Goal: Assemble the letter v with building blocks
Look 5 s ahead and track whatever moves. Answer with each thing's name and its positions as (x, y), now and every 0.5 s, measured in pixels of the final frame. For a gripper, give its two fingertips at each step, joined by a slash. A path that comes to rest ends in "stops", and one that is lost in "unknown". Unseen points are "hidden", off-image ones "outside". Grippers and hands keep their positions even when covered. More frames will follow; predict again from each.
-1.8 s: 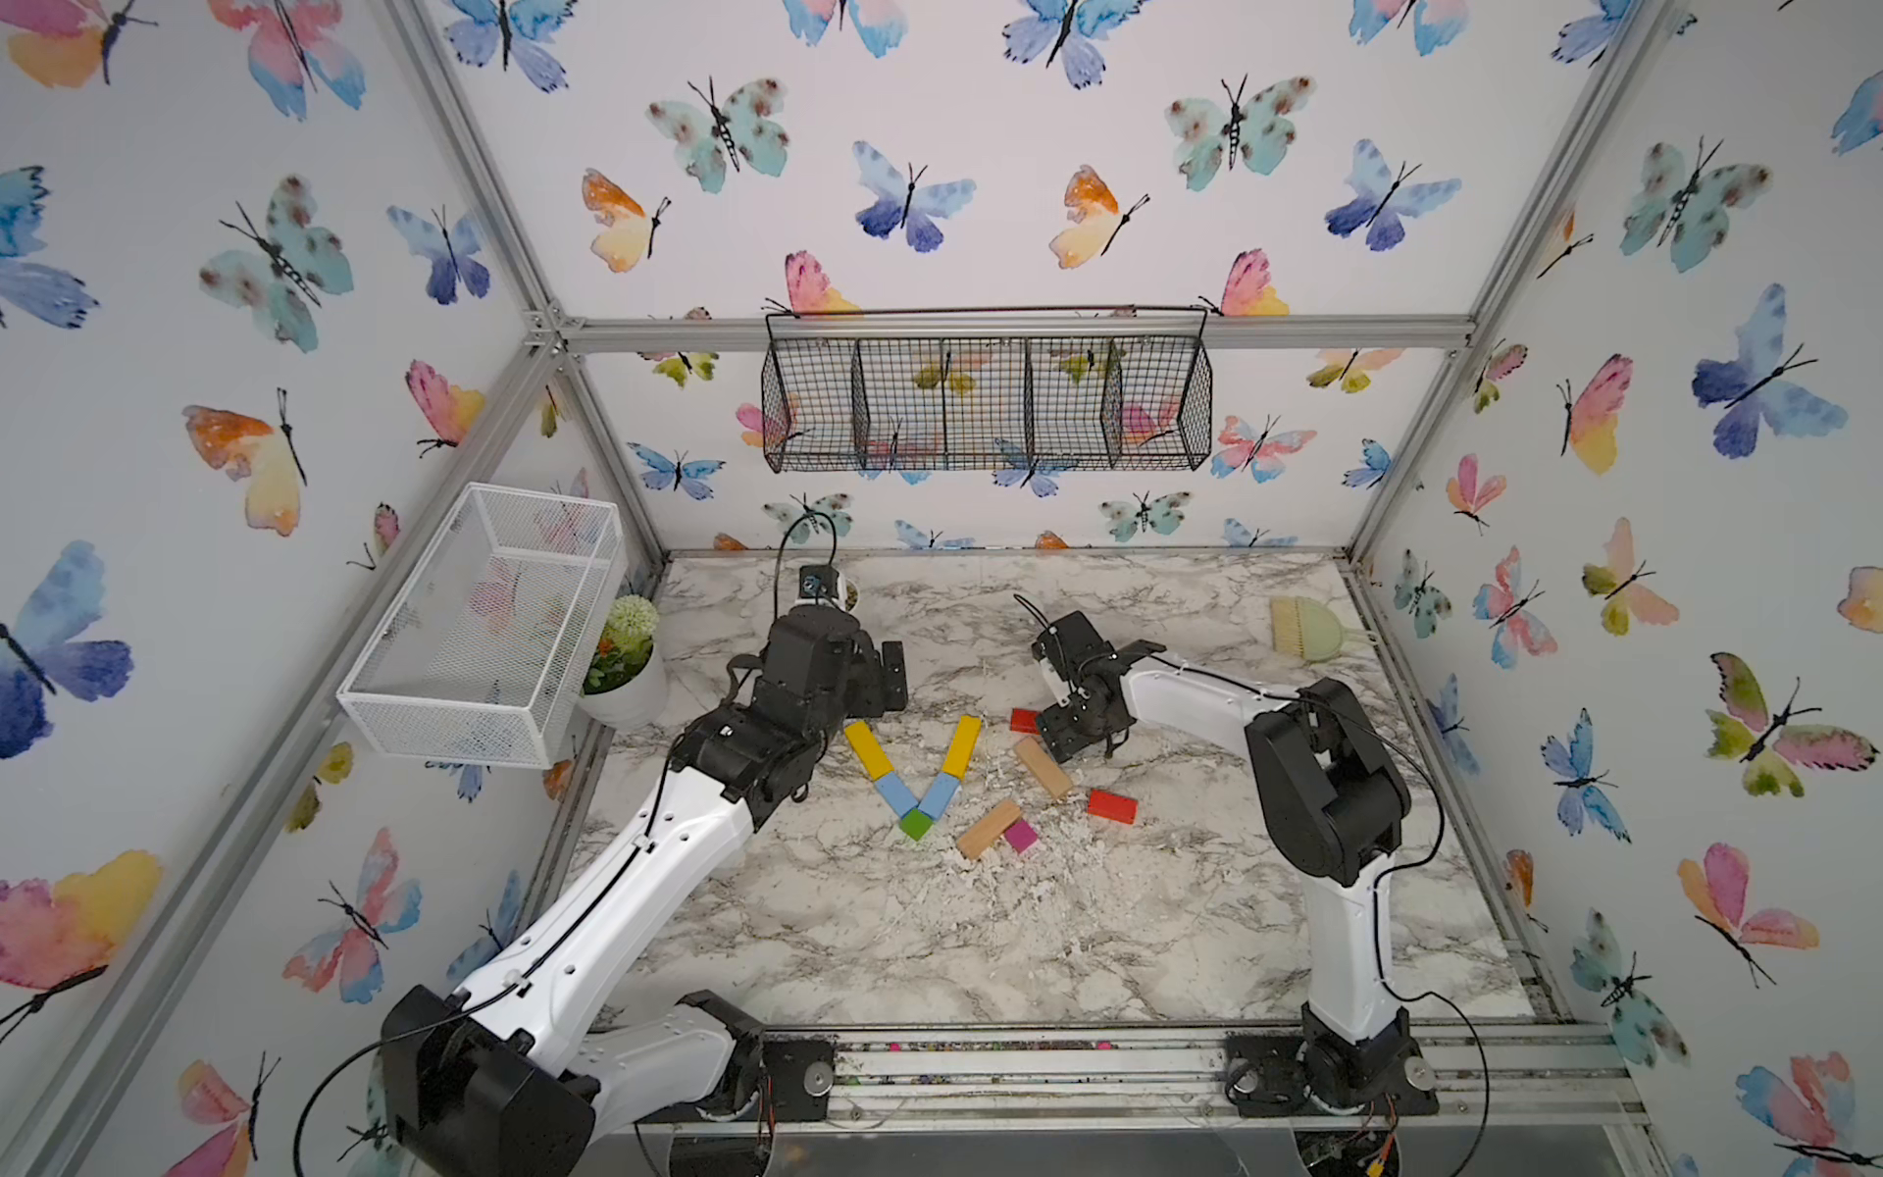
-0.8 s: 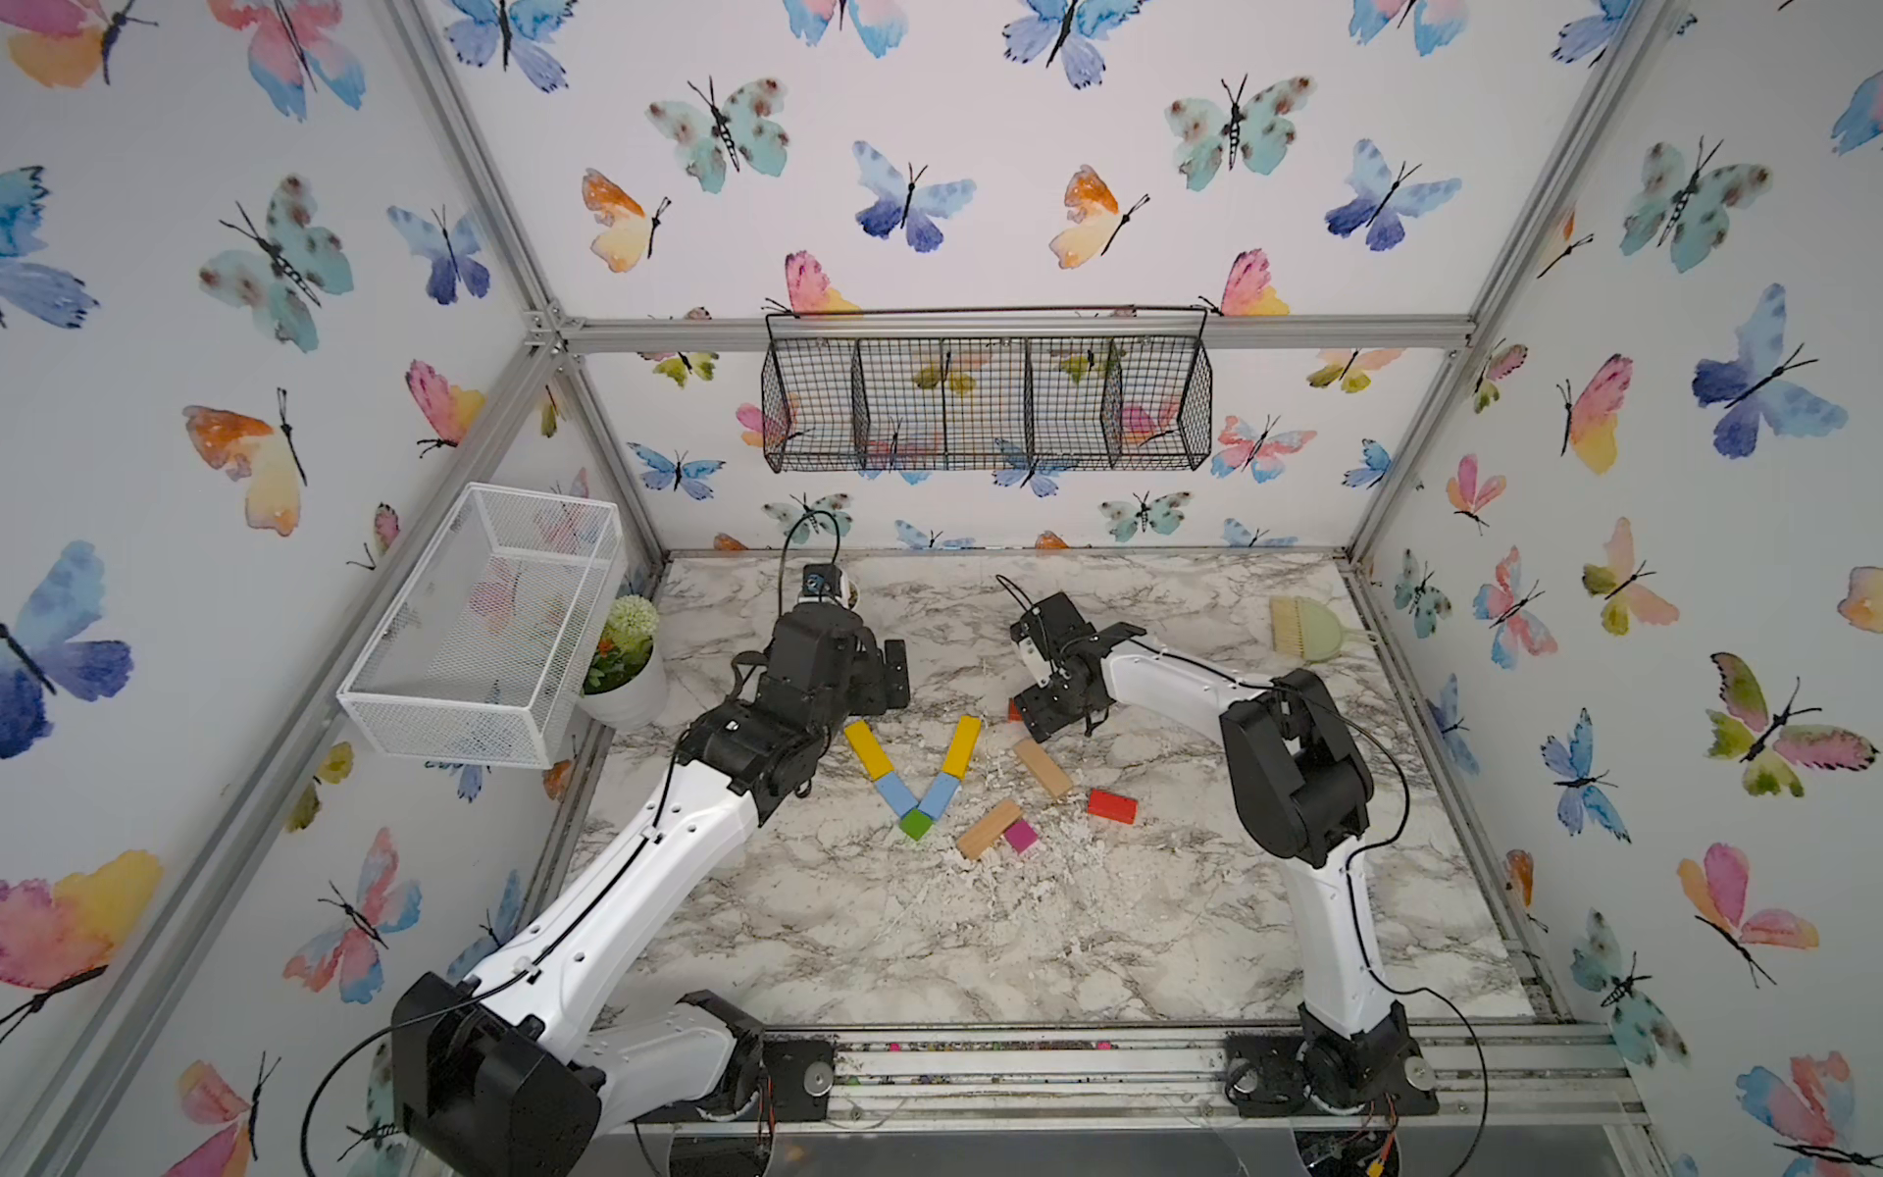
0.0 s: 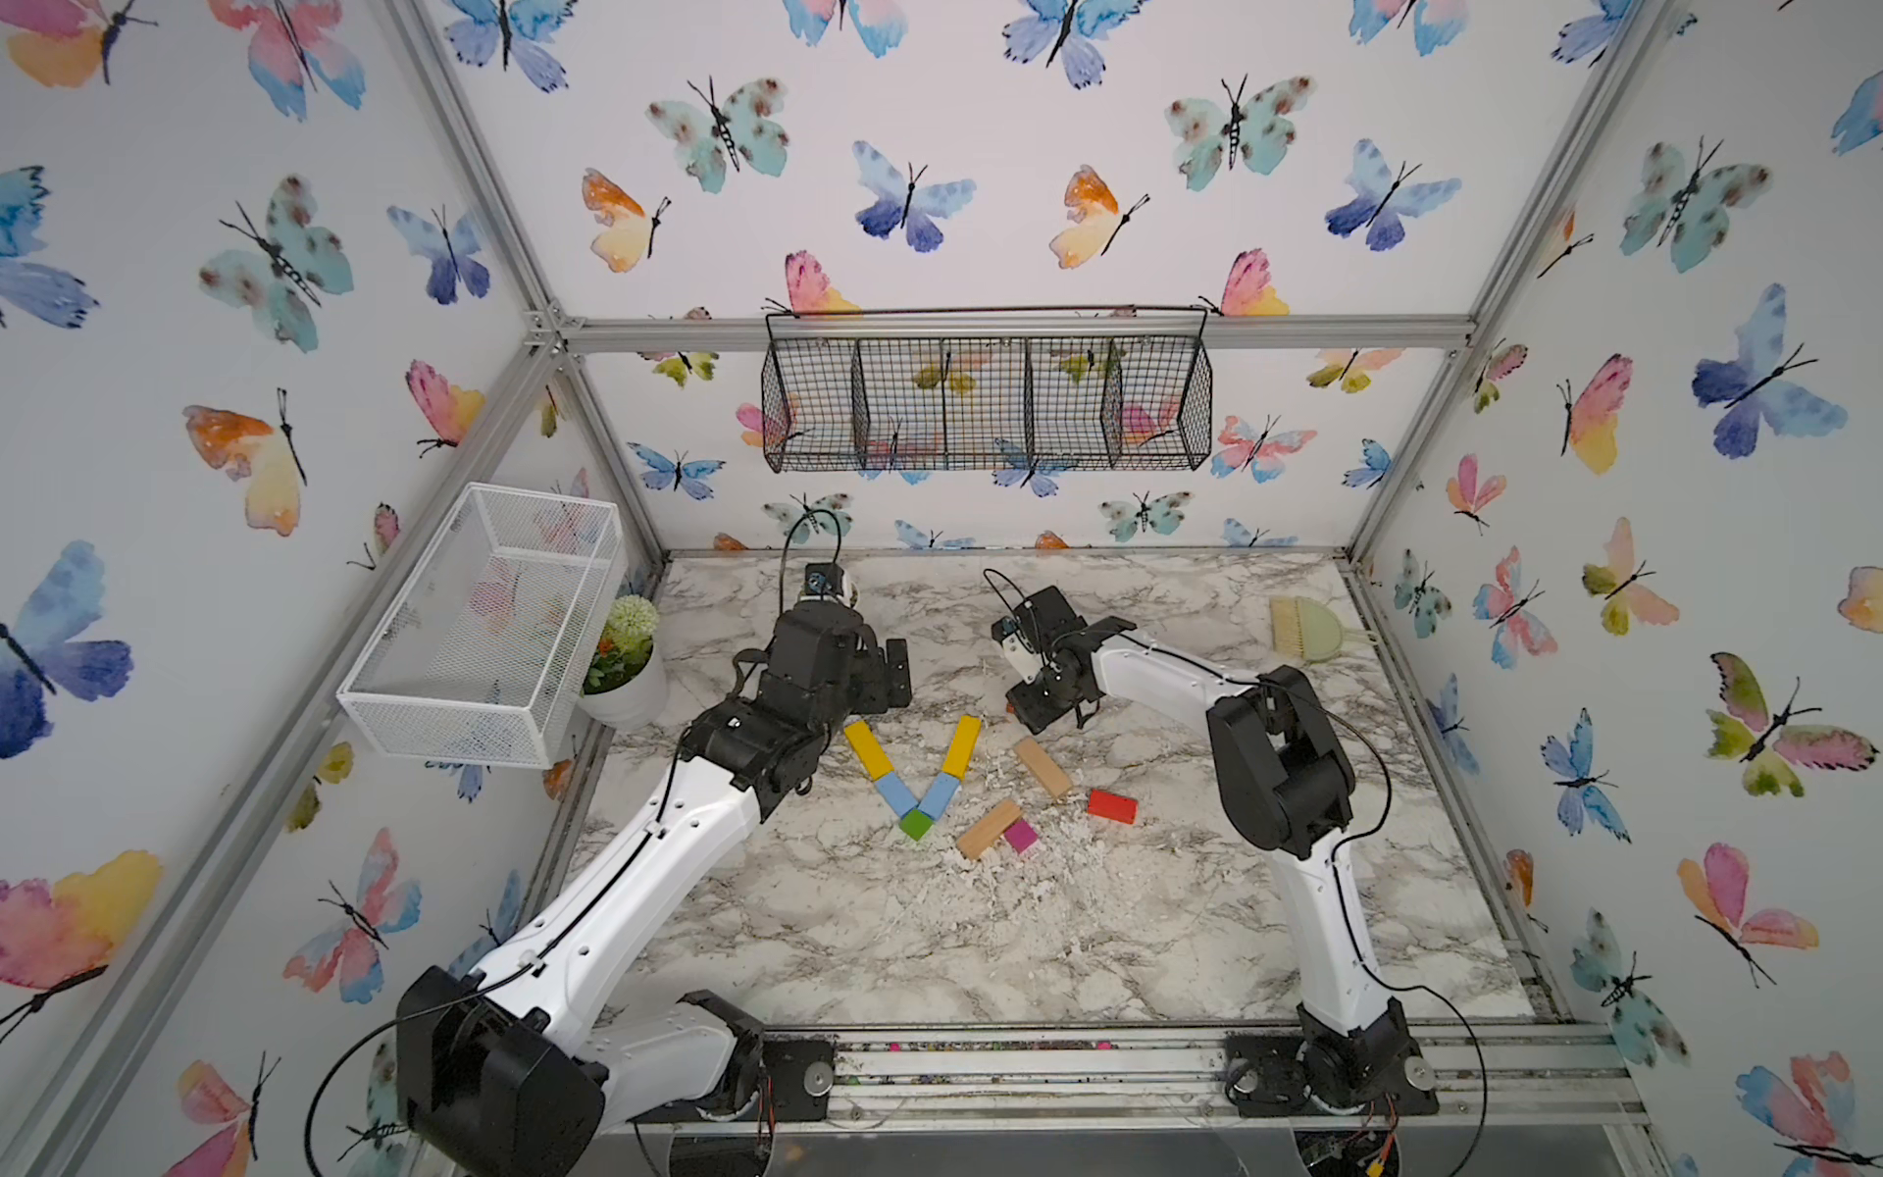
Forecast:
red rectangular block: (1109, 803) (1109, 803) (1109, 803) (1111, 810) (1113, 831) (1115, 859) (1117, 862) (1127, 877) stops
robot's right gripper: (1017, 718)/(1045, 698) (1024, 714)/(1040, 703) (1074, 745)/(1094, 736) (1108, 792)/(1128, 784) (1105, 813)/(1126, 805) (1055, 854)/(1075, 845) (1071, 845)/(1092, 835) (1093, 860)/(1115, 851) (1085, 828)/(1104, 817) stops

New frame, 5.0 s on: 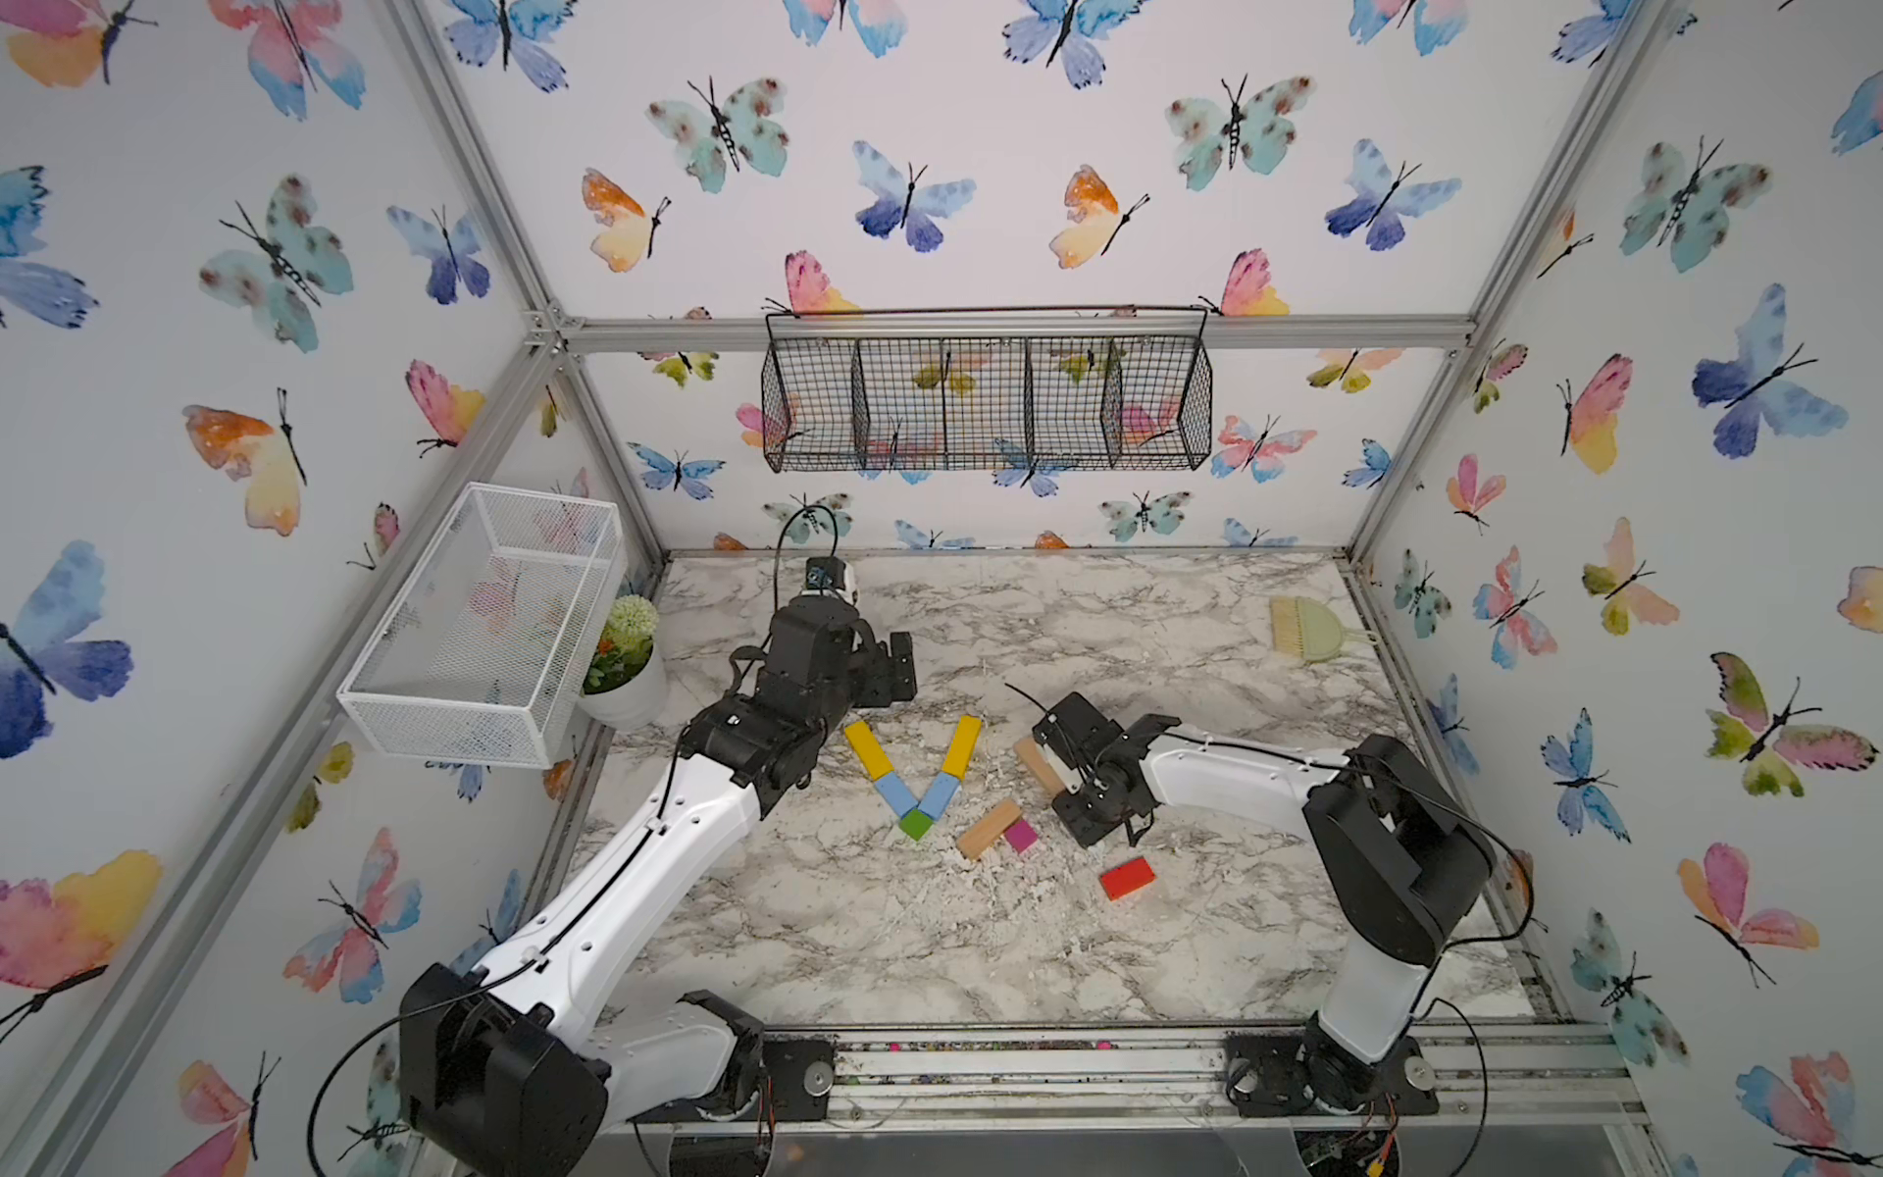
robot's right gripper: (1078, 824)/(1095, 812) (1072, 823)/(1090, 810) (1071, 823)/(1089, 810) (1070, 824)/(1088, 811) (1065, 828)/(1087, 812) (1070, 826)/(1089, 813) (1071, 824)/(1089, 812) (1059, 816)/(1095, 793) (1016, 838)/(1055, 810) (1003, 852)/(1043, 823) (1004, 853)/(1041, 827)

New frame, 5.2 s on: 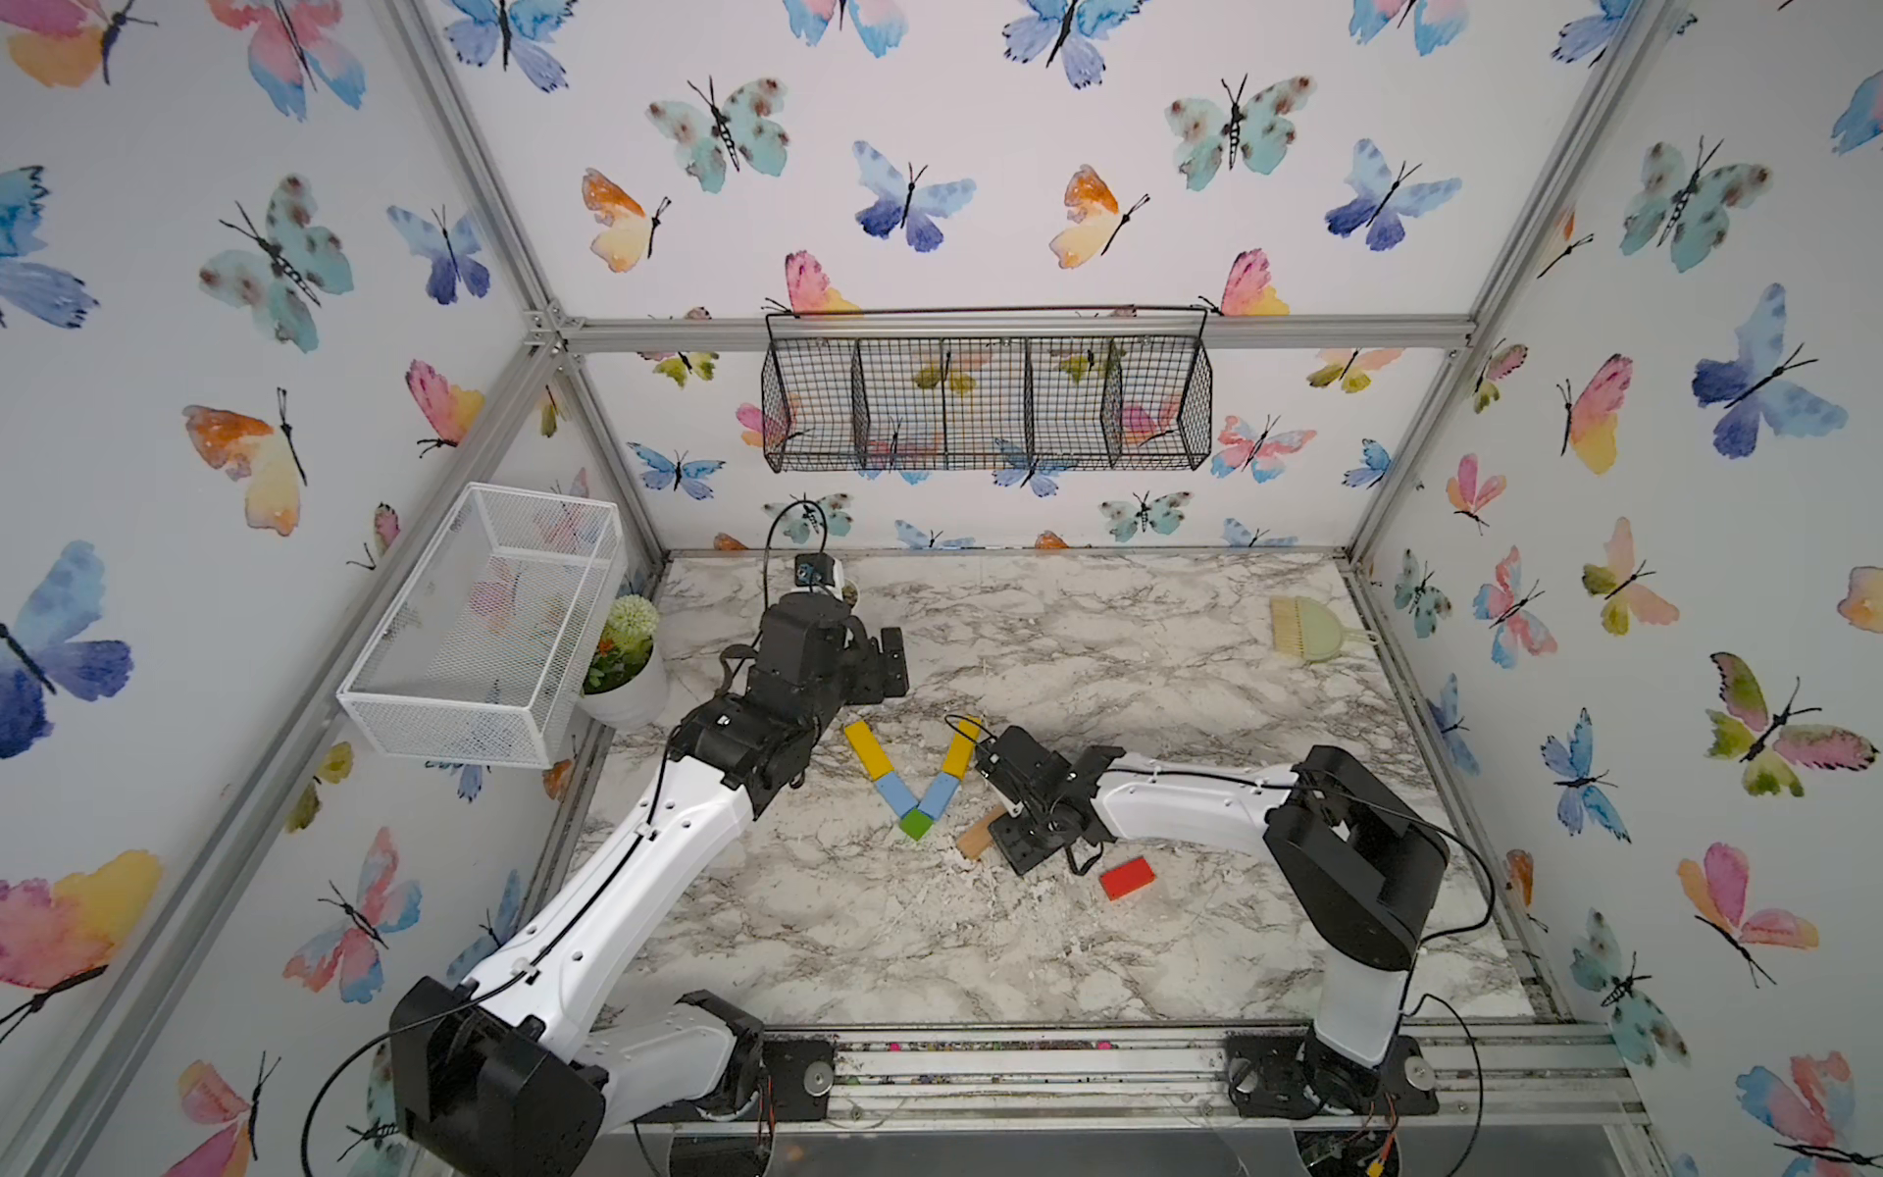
robot's right gripper: (1004, 850)/(1037, 826) (1007, 840)/(1026, 827) (1044, 851)/(1064, 837) (1076, 888)/(1096, 876) (1087, 887)/(1108, 875) (1086, 862)/(1106, 851) (1098, 862)/(1118, 849) (1091, 857)/(1110, 845) (1091, 852)/(1110, 841) (1085, 847)/(1104, 835) (1083, 840)/(1102, 828)

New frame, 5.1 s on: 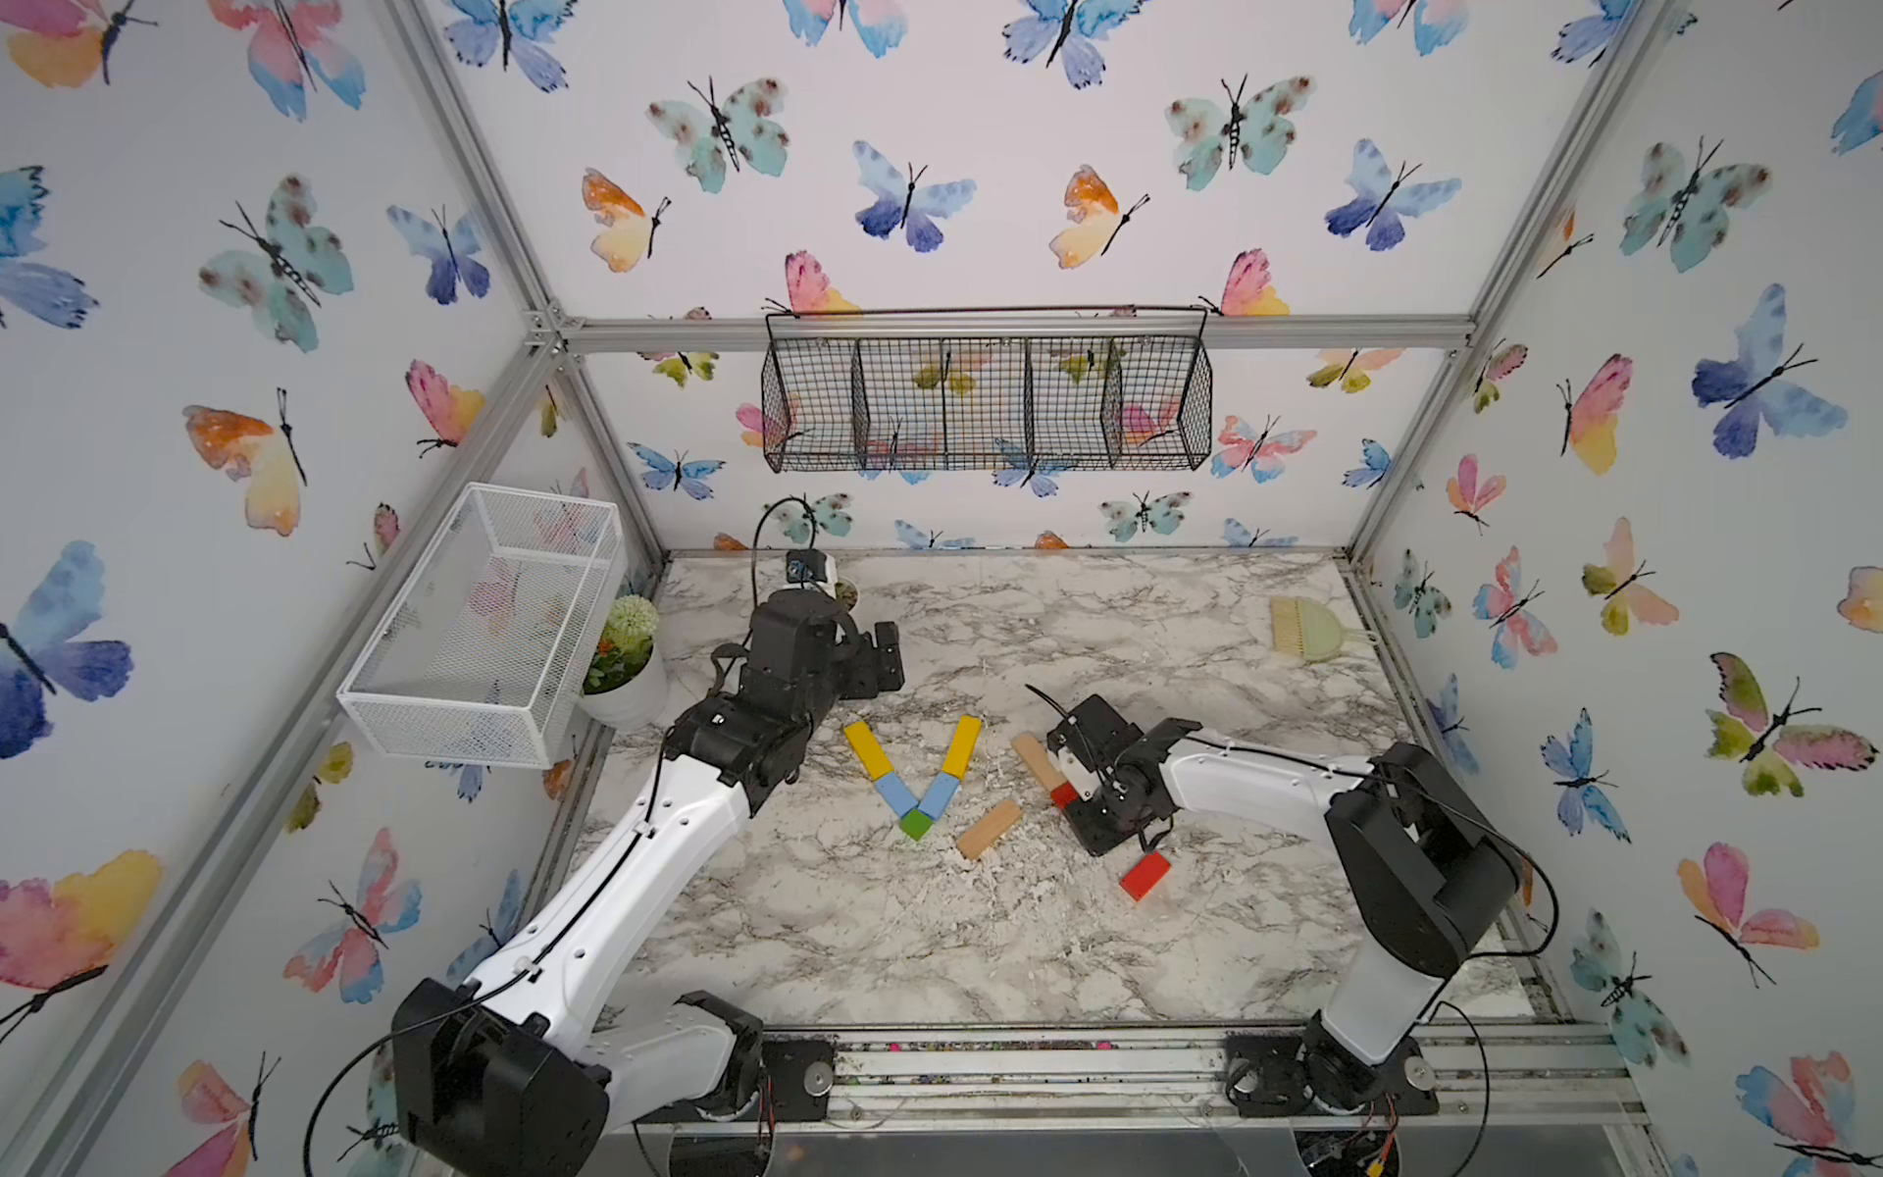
red rectangular block: (1144, 874) (1144, 874) (1144, 874) (1144, 874) (1144, 874) (1146, 875) (1147, 876) (1145, 875) (1130, 822) (1129, 790) (1123, 784)
robot's right gripper: (1083, 839)/(1102, 828) (1078, 840)/(1104, 824) (1075, 834)/(1114, 813) (1107, 842)/(1158, 838) (1124, 866)/(1175, 870) (1124, 867)/(1169, 872) (1128, 868)/(1162, 872) (1130, 864)/(1153, 867) (1111, 801)/(1134, 804) (1121, 774)/(1143, 777) (1112, 772)/(1133, 776)

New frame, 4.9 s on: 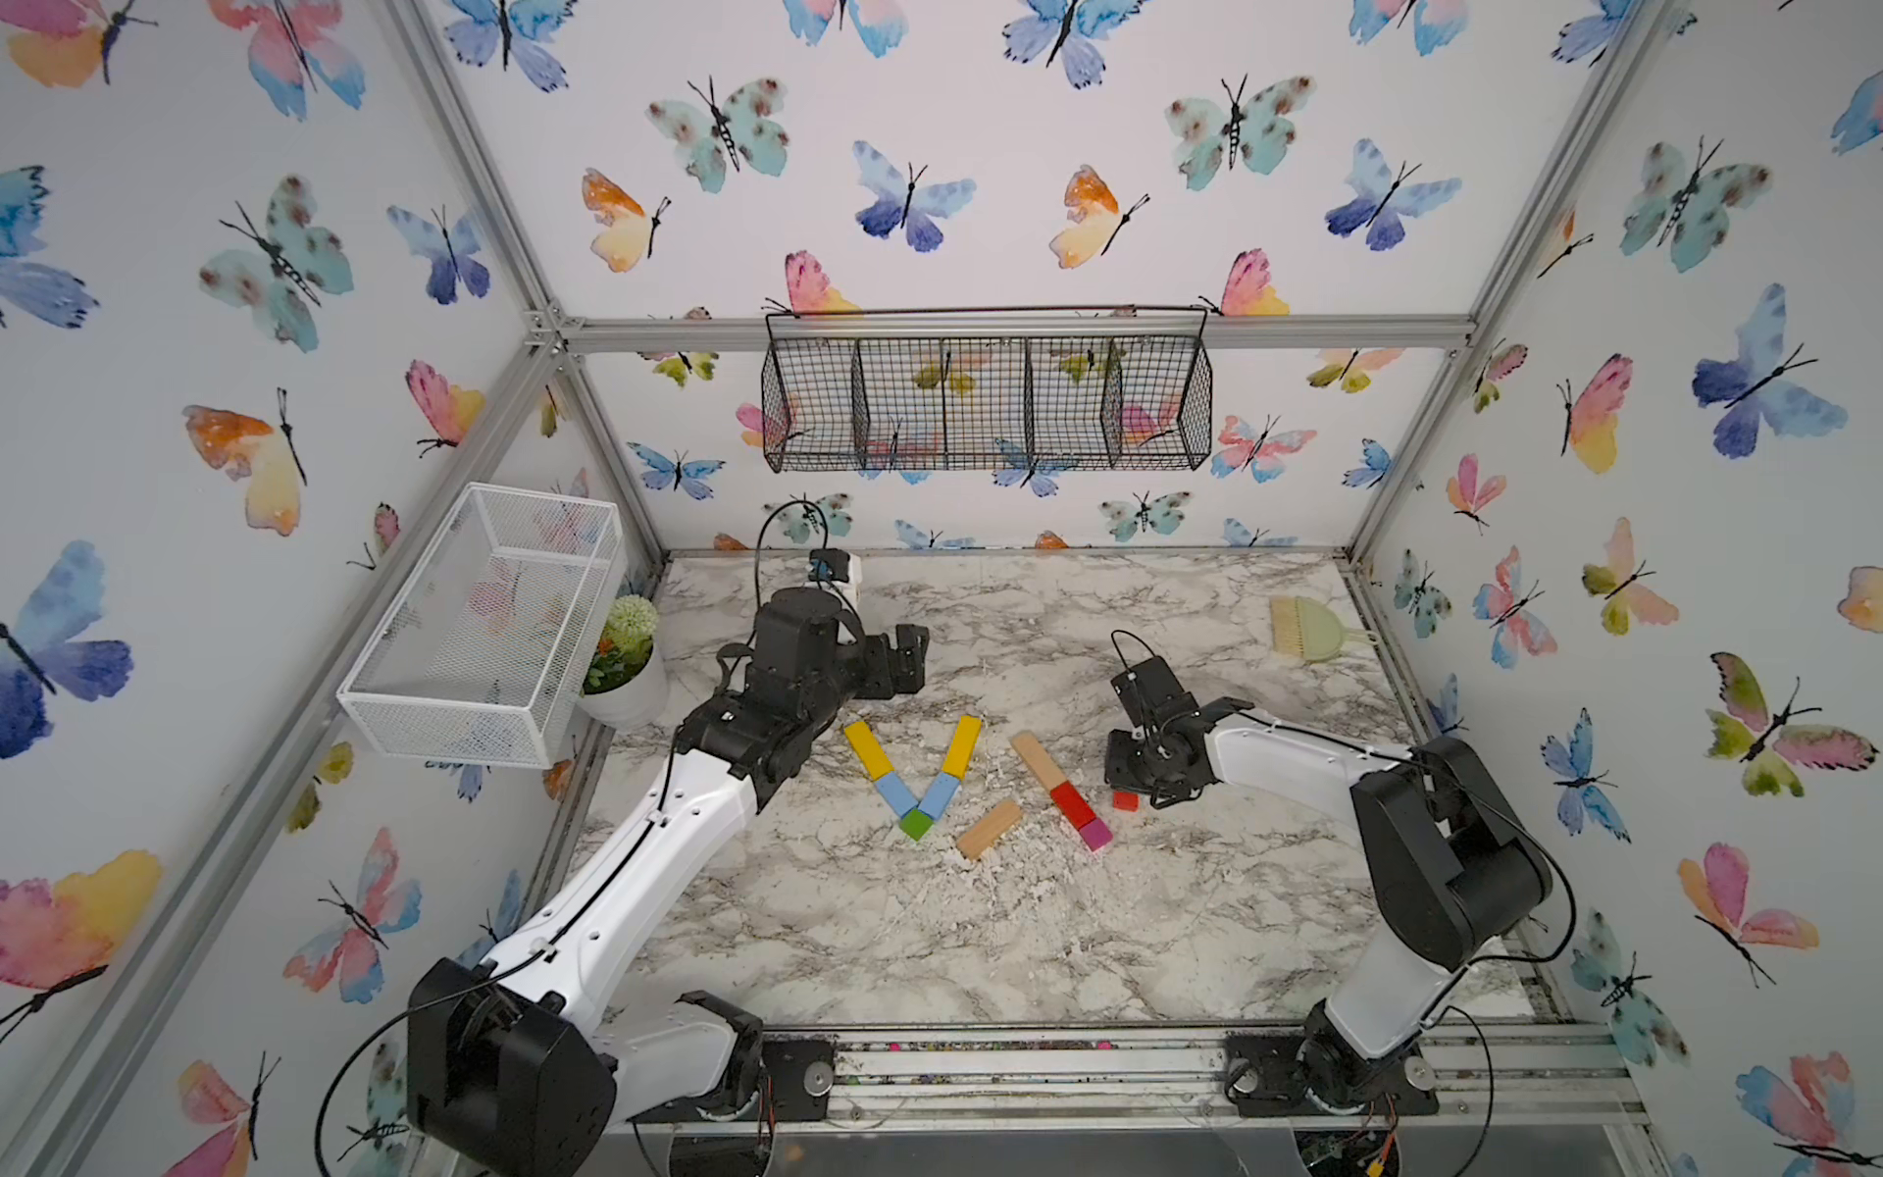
robot's left gripper: (847, 634)/(923, 633) (848, 634)/(924, 633) (847, 635)/(923, 633) (917, 618)/(990, 630) (1055, 698)/(1122, 731) (1102, 743)/(1164, 776) (1093, 761)/(1149, 789) (1097, 771)/(1138, 791) (1110, 773)/(1130, 783) stops
robot's right gripper: (1113, 773)/(1135, 777) (1110, 769)/(1130, 774) (1100, 765)/(1136, 772) (1112, 709)/(1184, 722) (1224, 743)/(1294, 777) stops

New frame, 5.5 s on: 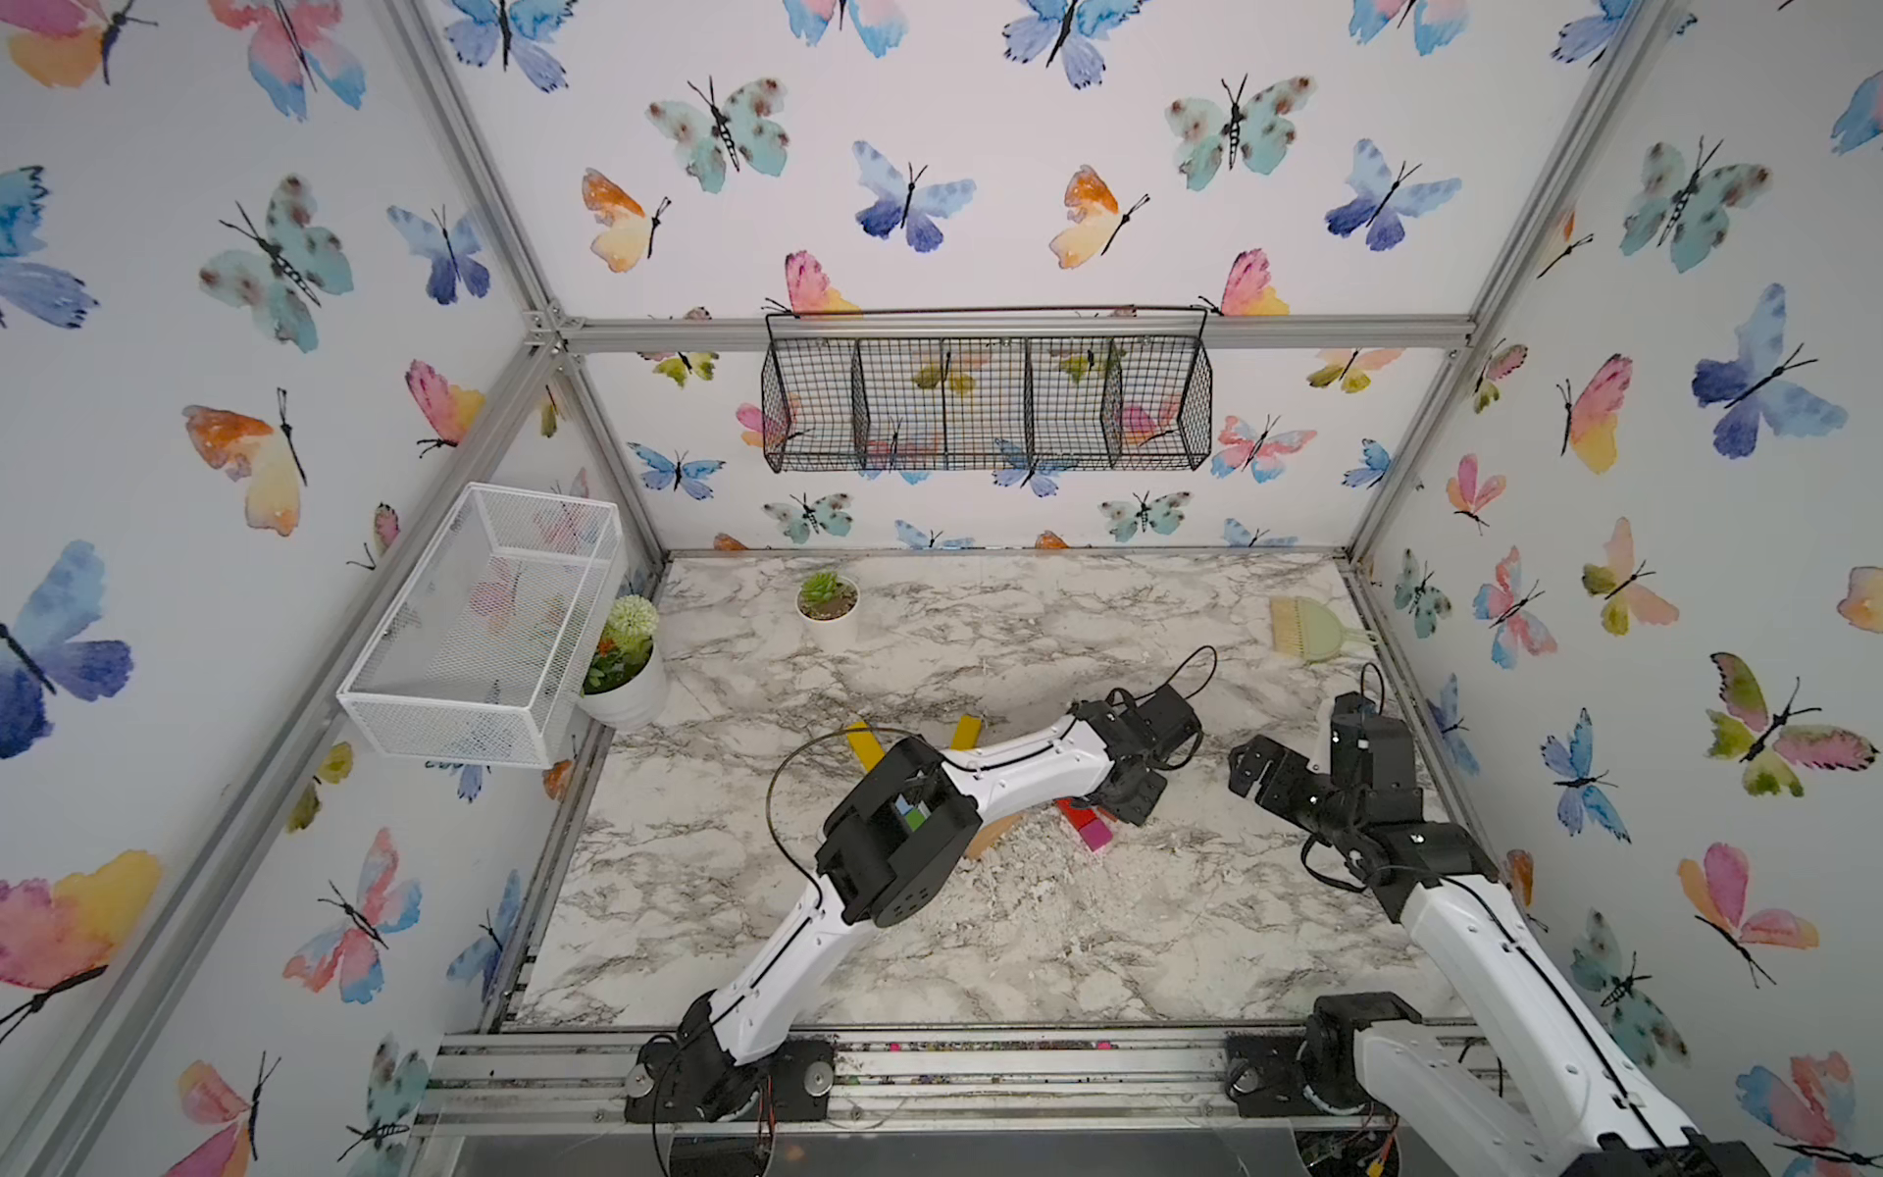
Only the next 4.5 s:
robot's left gripper: (1112, 789)/(1129, 800) (1111, 794)/(1128, 806) (1111, 798)/(1128, 810) (1112, 799)/(1129, 811) (1101, 792)/(1134, 816) (1086, 737)/(1144, 775) (1013, 688)/(1084, 728) (945, 762)/(1012, 801) (940, 790)/(1005, 826) (940, 797)/(1003, 830)

